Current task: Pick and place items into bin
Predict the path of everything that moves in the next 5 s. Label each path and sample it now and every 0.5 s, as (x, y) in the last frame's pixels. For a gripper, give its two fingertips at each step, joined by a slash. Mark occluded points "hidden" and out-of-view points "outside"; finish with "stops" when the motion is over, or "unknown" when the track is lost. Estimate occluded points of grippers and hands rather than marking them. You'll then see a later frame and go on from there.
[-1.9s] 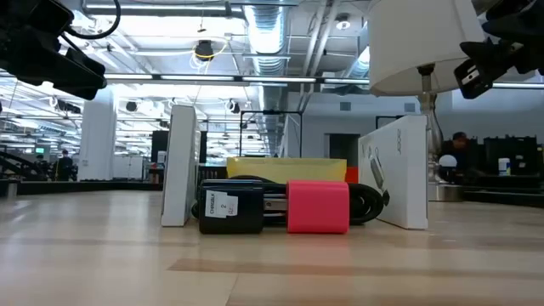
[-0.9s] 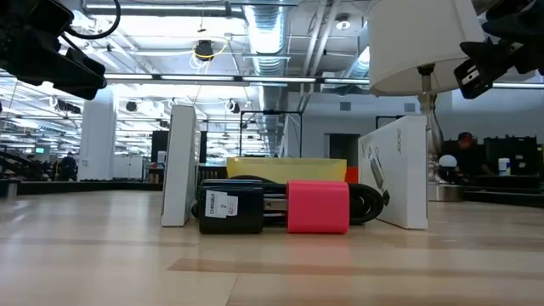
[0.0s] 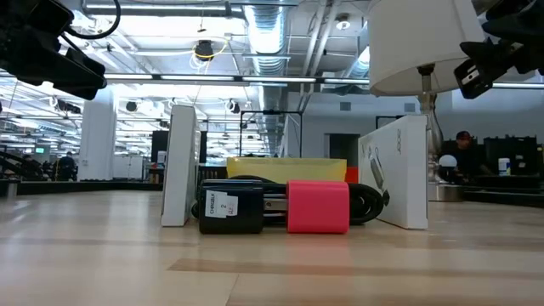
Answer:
robot's right gripper: (482, 28)/(462, 46) (483, 28)/(462, 46) (483, 29)/(462, 46) (483, 29)/(462, 46) (479, 31)/(458, 46) outside/(461, 4) outside/(429, 1) (407, 35)/(397, 52) (409, 59)/(403, 81) (413, 65)/(415, 89) (378, 56)/(386, 78)

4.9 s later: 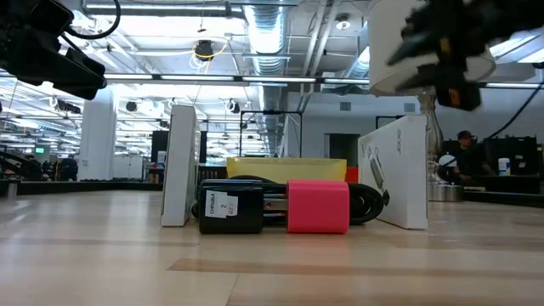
robot's right gripper: (385, 64)/(392, 87) (374, 67)/(388, 82) (374, 88)/(394, 98) (366, 75)/(400, 88) (362, 68)/(398, 83) (355, 94)/(392, 108) (369, 99)/(407, 110) (358, 115)/(396, 126) (363, 126)/(401, 135) stops

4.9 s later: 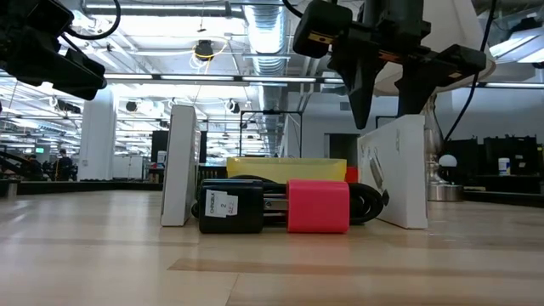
white Acer box: (392, 173) (393, 173) (390, 172) (393, 170) (396, 152) (388, 112) (374, 109) (370, 119) (369, 122) (367, 132) (366, 174)
slim white box: (181, 166) (181, 166) (180, 166) (173, 175) (159, 195) (119, 208) (111, 211) stops
robot's right gripper: (363, 129)/(400, 137) (370, 166)/(408, 170) (373, 173)/(397, 176) (382, 174)/(393, 175) (388, 159)/(398, 160) (381, 118)/(390, 120) (368, 113)/(375, 113) (364, 123)/(370, 124) (362, 125)/(368, 125) (361, 125)/(367, 125) (357, 124)/(371, 126)

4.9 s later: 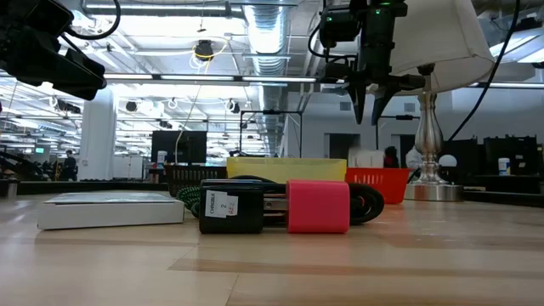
robot's left gripper: (98, 83)/(89, 79) (98, 83)/(89, 79) (98, 83)/(89, 79) (98, 83)/(89, 79) (98, 83)/(89, 79) (98, 84)/(89, 80) (103, 83)/(95, 79) (125, 88)/(121, 87) (131, 38)/(128, 30) (143, 53)/(138, 44) (153, 90)/(141, 76)
robot's right gripper: (358, 124)/(370, 126) (357, 124)/(372, 126) (356, 123)/(370, 125) (350, 106)/(366, 110) (298, 51)/(315, 66) (293, 100)/(308, 108) (294, 73)/(309, 81) (314, 64)/(326, 68) (345, 93)/(349, 87) (341, 102)/(344, 94) (359, 112)/(361, 104)

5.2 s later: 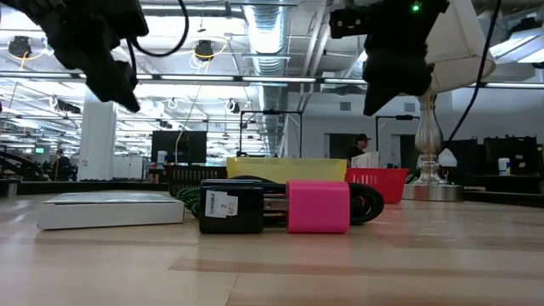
robot's left gripper: (139, 109)/(128, 94) (132, 128)/(127, 109) (136, 70)/(131, 42) (138, 91)/(132, 71) (110, 121)/(104, 109) (76, 164)/(63, 160) (85, 165)/(76, 162) (68, 200)/(51, 207) (65, 211)/(43, 225) (80, 205)/(64, 222) (92, 187)/(79, 201)
robot's right gripper: (367, 115)/(367, 107) (380, 112)/(378, 103) (399, 106)/(398, 97) (402, 106)/(399, 96) (412, 104)/(407, 94) (424, 101)/(417, 90) (430, 103)/(423, 93) stops

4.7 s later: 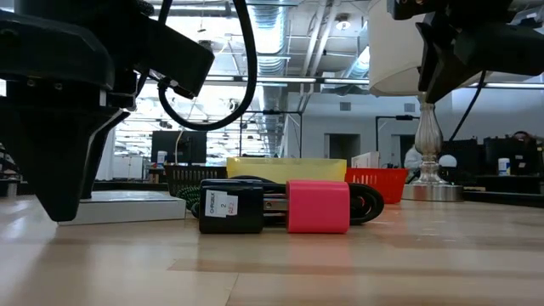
slim white box: (119, 207) (109, 208) (110, 208) (109, 207) (117, 206) (121, 205) (95, 208) (89, 208) (89, 208) (87, 207) (88, 202)
robot's left gripper: (80, 205)/(64, 222) (98, 178)/(85, 189) (98, 195)/(85, 211) (96, 206)/(83, 225) (95, 211)/(93, 214) (86, 209)/(86, 209) (43, 198)/(43, 198) (41, 153)/(41, 154) (67, 152)/(60, 158) (58, 205)/(41, 227) (48, 232)/(48, 234)
robot's right gripper: (429, 103)/(423, 93) (429, 103)/(423, 93) (429, 103)/(423, 93) (436, 101)/(429, 91) (436, 100)/(429, 90) (436, 100)/(429, 90) (435, 100)/(429, 90) (436, 101)/(430, 91) (445, 101)/(437, 90) stops

